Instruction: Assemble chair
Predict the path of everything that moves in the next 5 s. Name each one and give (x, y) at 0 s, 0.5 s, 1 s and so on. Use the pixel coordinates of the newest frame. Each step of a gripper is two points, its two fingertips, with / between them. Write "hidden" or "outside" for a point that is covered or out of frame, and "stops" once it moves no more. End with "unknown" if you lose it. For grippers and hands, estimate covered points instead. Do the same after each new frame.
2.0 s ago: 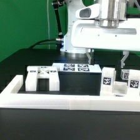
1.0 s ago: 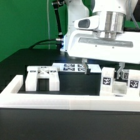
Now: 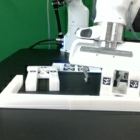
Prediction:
white chair seat with legs: (121, 84) (118, 86) (115, 86) (113, 86) (108, 84) (102, 83) (100, 83) stops
gripper: (91, 84)/(114, 87) (92, 86)/(115, 89) (91, 88)/(106, 91) (91, 87)/(103, 89) (86, 79)/(97, 81) (83, 73)/(93, 75) (81, 72)/(90, 74) (74, 72)/(93, 74) (72, 72)/(95, 74) (71, 73)/(94, 75) (69, 73)/(91, 76)

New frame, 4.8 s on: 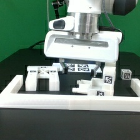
gripper: (68, 73)/(91, 76) (68, 73)/(91, 76) (66, 76)/(88, 79) (65, 76)/(87, 79) (63, 71)/(85, 74) (62, 73)/(83, 76) (60, 75)/(81, 78) (65, 75)/(87, 79) (65, 73)/(87, 76) (68, 71)/(90, 75) (71, 71)/(94, 75)

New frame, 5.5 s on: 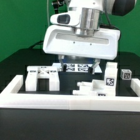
gripper: (66, 71)/(89, 73) (65, 71)/(85, 72) (70, 72)/(85, 71) (70, 73)/(82, 72) (74, 76)/(85, 74) (73, 78)/(82, 74) (72, 78)/(81, 73) (72, 77)/(81, 72) (77, 79)/(85, 76) (79, 80)/(85, 76) (82, 83)/(87, 79)

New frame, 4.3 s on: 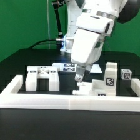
gripper: (80, 80)/(85, 76) (81, 80)/(86, 77) (81, 83)/(87, 79) (79, 83)/(85, 79) (66, 82)/(71, 79) (70, 84)/(77, 81) (73, 85)/(79, 82) (78, 85)/(83, 81) (76, 85)/(78, 82) (71, 86)/(74, 82) (86, 86)/(90, 82)

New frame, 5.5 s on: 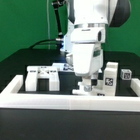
white chair seat with legs: (101, 85) (100, 84) (100, 83) (98, 82) (91, 77) (97, 76) (97, 74) (99, 72) (98, 70) (92, 68) (86, 66)
gripper: (88, 90)/(93, 86) (87, 94)/(92, 89) (84, 97)/(90, 91) (85, 95)/(88, 92) (75, 89)/(78, 86) (77, 83)/(81, 81) (83, 84)/(87, 81) (79, 77)/(83, 75) (87, 76)/(90, 73) (90, 72)/(93, 68) (68, 70)/(70, 66)

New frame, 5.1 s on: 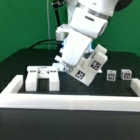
white chair seat with legs: (84, 66) (84, 69) (85, 73) (90, 73) (89, 70) (87, 68) (87, 67) (89, 69) (91, 70) (93, 72) (96, 74)
gripper: (68, 70)/(71, 66) (68, 76)/(69, 71) (72, 78)/(72, 73) (78, 78)/(77, 72) (77, 75)/(76, 70) (75, 74)/(74, 68) (76, 71)/(74, 66) (74, 72)/(72, 67) (81, 73)/(79, 68) (83, 76)/(80, 71) (87, 78)/(84, 73)

